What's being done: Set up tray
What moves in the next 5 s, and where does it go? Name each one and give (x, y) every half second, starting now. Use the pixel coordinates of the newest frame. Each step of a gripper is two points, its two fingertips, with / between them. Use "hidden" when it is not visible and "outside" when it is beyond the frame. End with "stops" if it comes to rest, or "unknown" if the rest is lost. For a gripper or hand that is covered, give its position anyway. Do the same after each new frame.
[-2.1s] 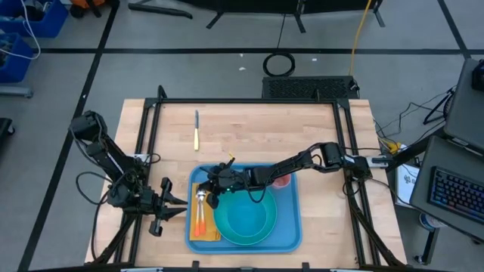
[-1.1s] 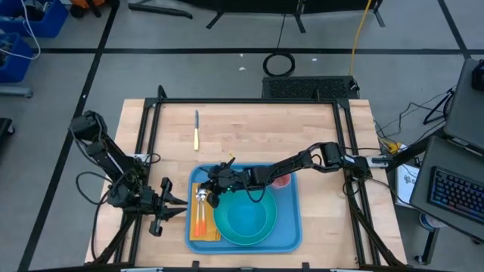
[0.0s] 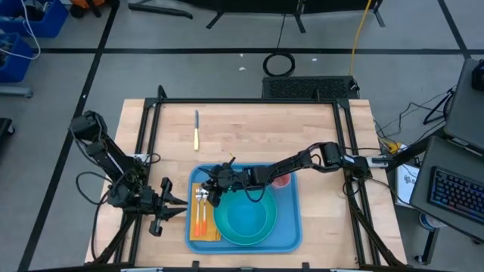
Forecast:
robot's right gripper: (203, 187)/(205, 183) (203, 187)/(205, 182) (202, 186)/(205, 180) (210, 193)/(210, 186) (214, 194)/(214, 193) (237, 191)/(237, 191) (277, 197)/(280, 189) (286, 208)/(291, 199) (280, 211)/(287, 204) (274, 212)/(281, 206) (274, 210)/(281, 204)

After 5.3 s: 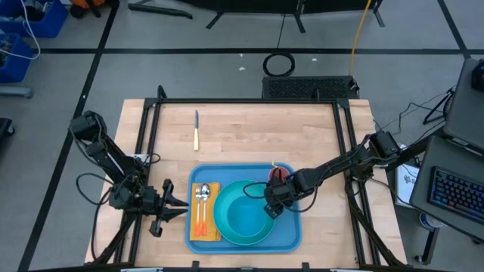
robot's left gripper: (188, 206)/(187, 211) (188, 206)/(187, 211) (188, 206)/(187, 211) (188, 206)/(187, 211) (188, 206)/(187, 211) (188, 206)/(187, 211) (188, 206)/(187, 211) (188, 206)/(187, 211) (194, 172)/(196, 176) (208, 157)/(210, 159) (201, 134)/(204, 136)
robot's right gripper: (274, 209)/(281, 203) (276, 208)/(284, 202) (278, 208)/(286, 202) (281, 210)/(289, 204) (278, 213)/(285, 207) (278, 213)/(285, 207) (276, 208)/(283, 202) (252, 203)/(255, 196) (239, 186)/(239, 174) (237, 177)/(237, 164) (238, 167)/(238, 155)

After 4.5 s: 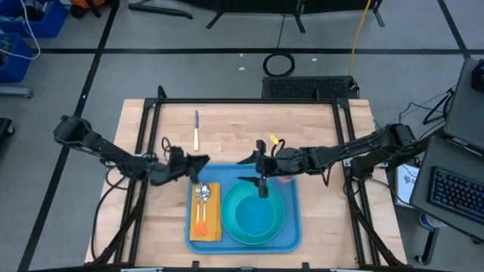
cream-handled knife: (197, 131) (197, 131) (197, 131) (197, 131) (197, 131) (197, 131) (197, 131) (197, 131) (198, 130) (199, 131) (203, 138)
robot's left gripper: (208, 157)/(210, 159) (201, 134)/(204, 136) (190, 122)/(193, 123) (191, 128)/(198, 129) (190, 133)/(198, 135) (192, 133)/(199, 135) (193, 137)/(199, 138) (194, 137)/(196, 138) (194, 136)/(196, 137) (193, 133)/(195, 134) (199, 144)/(201, 145)
robot's right gripper: (237, 177)/(237, 164) (238, 167)/(238, 155) (249, 164)/(250, 152) (259, 161)/(260, 150) stops

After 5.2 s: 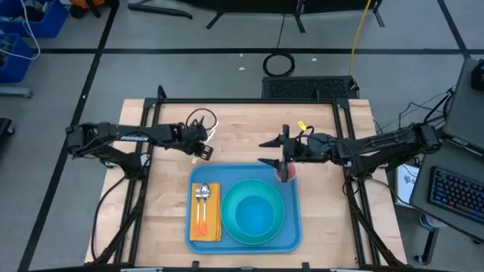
cream-handled knife: (206, 142) (206, 155) (210, 175) (216, 194) (215, 207) stops
robot's left gripper: (200, 148)/(202, 149) (201, 161)/(204, 162) (207, 183)/(209, 184) (215, 203)/(217, 204) (213, 215)/(216, 216) (209, 216)/(211, 216) (210, 213)/(212, 213) (210, 213)/(212, 213) (210, 216)/(213, 216) (211, 214)/(214, 214) (212, 216)/(220, 217)

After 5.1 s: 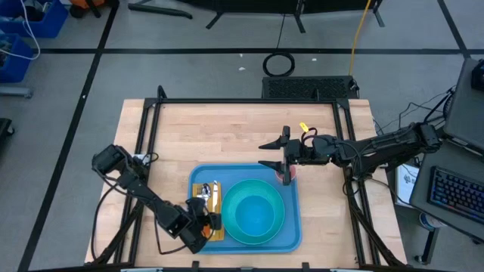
robot's left gripper: (212, 216)/(220, 217) (211, 218)/(217, 220) (213, 209)/(215, 211) (220, 215)/(220, 216) (216, 233)/(216, 233) (201, 209)/(201, 209) (185, 194)/(185, 194) (181, 190)/(181, 190) (182, 190)/(182, 191) (185, 185)/(184, 187) (185, 184)/(185, 186)
robot's right gripper: (258, 160)/(259, 148) (258, 161)/(259, 148) (258, 162)/(259, 150) (264, 183)/(263, 175) (274, 200)/(274, 200) (291, 197)/(291, 197) (306, 186)/(306, 186) (312, 182)/(312, 182) (309, 182)/(309, 182) (306, 177)/(306, 177) (306, 178)/(306, 178)

